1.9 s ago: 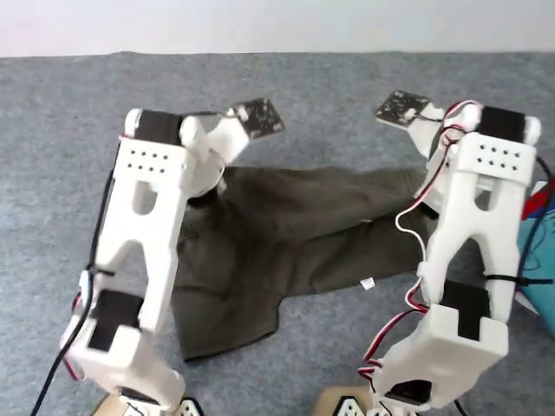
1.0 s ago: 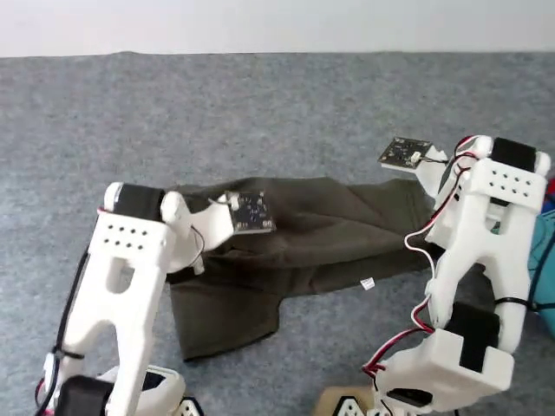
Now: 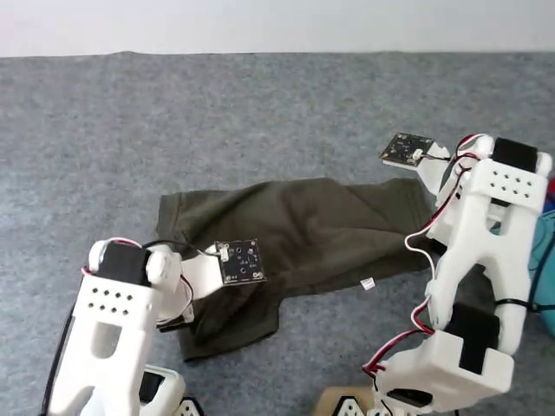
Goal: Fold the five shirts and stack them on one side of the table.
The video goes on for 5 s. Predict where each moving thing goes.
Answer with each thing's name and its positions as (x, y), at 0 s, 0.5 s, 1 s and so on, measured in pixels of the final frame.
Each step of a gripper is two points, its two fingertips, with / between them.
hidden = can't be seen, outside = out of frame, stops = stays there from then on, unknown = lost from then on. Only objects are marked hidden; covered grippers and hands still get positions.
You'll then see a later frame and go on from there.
dark olive green shirt: (279, 249) (282, 250) (283, 250) (283, 250) (283, 250) (283, 250) (283, 250) (283, 249) (288, 246) (296, 242) (297, 241)
left gripper: (179, 327)/(184, 324) (166, 322)/(156, 303) (162, 295)/(141, 280) (162, 278)/(138, 268) (162, 278)/(139, 268) (162, 279)/(140, 269) (162, 279)/(140, 269) (162, 279)/(140, 269) (162, 279)/(140, 269) (162, 279)/(140, 269) (166, 269)/(143, 260)
right gripper: (434, 252)/(440, 245) (443, 253)/(458, 235) (408, 229)/(430, 218) (388, 203)/(412, 200) (396, 189)/(419, 191) (402, 193)/(421, 195) (402, 198)/(414, 200) (402, 193)/(408, 194) (408, 183)/(414, 184) (410, 176)/(418, 177) (387, 180)/(404, 176)

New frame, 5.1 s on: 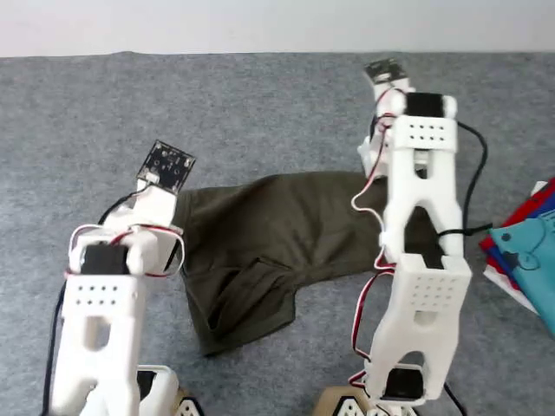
left gripper: (167, 267)/(144, 257) (191, 218)/(169, 209) (180, 211)/(160, 204) (177, 189)/(156, 180) (111, 190)/(90, 189) (64, 210)/(45, 216) (24, 232)/(8, 244) stops
right gripper: (381, 181)/(401, 176) (367, 196)/(386, 187) (370, 211)/(388, 202) (377, 196)/(396, 186) (341, 194)/(358, 181) (298, 230)/(313, 214) (253, 274)/(266, 256) (247, 276)/(259, 259) (253, 266)/(261, 254) (269, 247)/(280, 232) (248, 263)/(260, 247)

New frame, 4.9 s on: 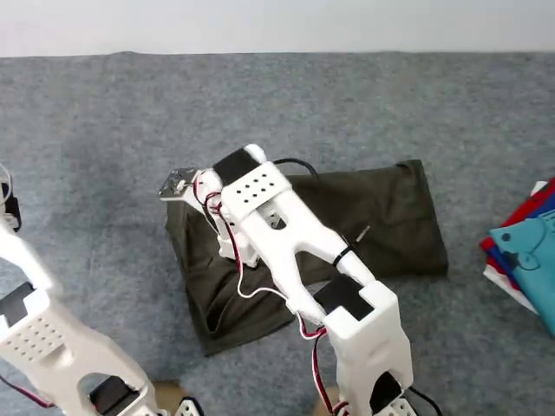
left gripper: (24, 232)/(8, 244) (30, 230)/(13, 242) (35, 228)/(17, 239) (36, 227)/(18, 238) (36, 227)/(18, 238) (33, 228)/(15, 239) (25, 229)/(9, 242) (23, 231)/(7, 243) (23, 231)/(7, 243) (26, 234)/(9, 246) (29, 237)/(12, 249)
right gripper: (245, 264)/(258, 247) (258, 258)/(267, 245) (270, 253)/(277, 242) (286, 238)/(294, 228) (251, 264)/(259, 253) (240, 299)/(243, 289) (239, 307)/(240, 297) (240, 299)/(240, 291) (230, 271)/(230, 264) (235, 247)/(235, 240) (244, 224)/(245, 217)

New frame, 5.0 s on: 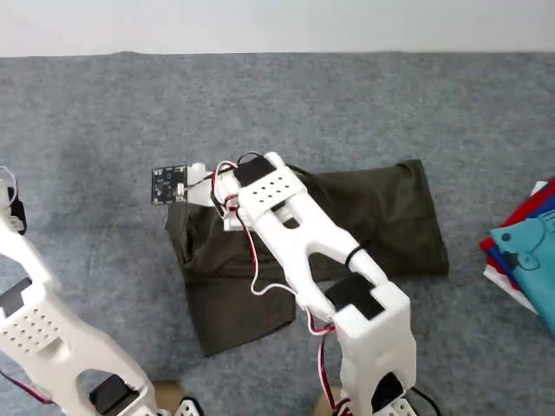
dark olive green shirt: (295, 241) (295, 241) (295, 241) (295, 241) (295, 241) (295, 241) (295, 241) (296, 245) (302, 241) (308, 234) (308, 234)
left gripper: (29, 237)/(12, 249) (29, 237)/(12, 249) (27, 238)/(10, 250) (16, 245)/(2, 257) stops
right gripper: (244, 224)/(245, 217) (238, 224)/(240, 210) (238, 244)/(242, 223) (245, 294)/(249, 271) (257, 333)/(258, 309) (265, 337)/(264, 315) (267, 334)/(266, 324) (266, 331)/(265, 327) (254, 292)/(254, 287) (258, 248)/(260, 244) (274, 234)/(279, 226)

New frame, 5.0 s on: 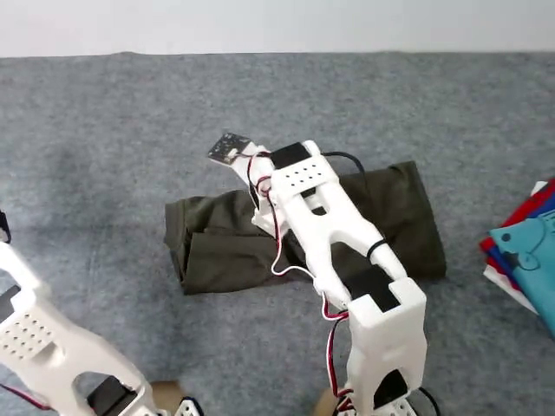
left gripper: (16, 245)/(2, 257) (16, 245)/(2, 257) (15, 238)/(1, 250) (22, 231)/(6, 243) (30, 216)/(11, 227) (28, 217)/(10, 227) (34, 230)/(14, 238) (39, 242)/(19, 249) (38, 249)/(18, 255) (34, 251)/(14, 258) (34, 251)/(14, 258)
right gripper: (274, 234)/(279, 226) (255, 255)/(265, 238) (292, 261)/(303, 244) (290, 260)/(300, 243) (285, 255)/(296, 238) (302, 237)/(315, 222) (344, 228)/(360, 219) (386, 219)/(406, 216) (396, 219)/(411, 219) (408, 217)/(413, 217) (418, 211)/(422, 210)

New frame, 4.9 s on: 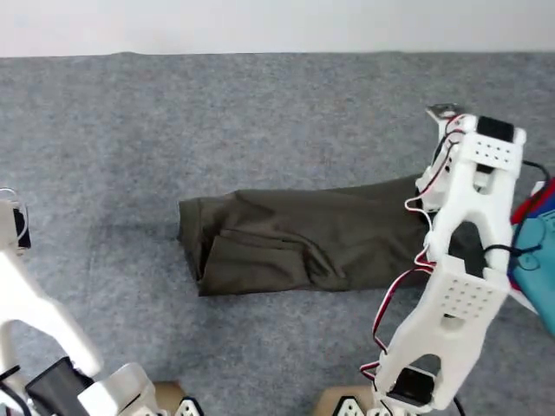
dark olive green shirt: (322, 238) (299, 239) (271, 239) (254, 240) (245, 241) (244, 241) (245, 241) (244, 242) (242, 243) stops
right gripper: (433, 211)/(437, 211) (359, 208)/(363, 205) (267, 225)/(271, 222) (232, 232)/(235, 227) (204, 236)/(209, 227) (197, 236)/(205, 220) (210, 241)/(220, 223) (218, 254)/(229, 235) (204, 268)/(214, 250) (191, 283)/(200, 264) (211, 242)/(221, 224)

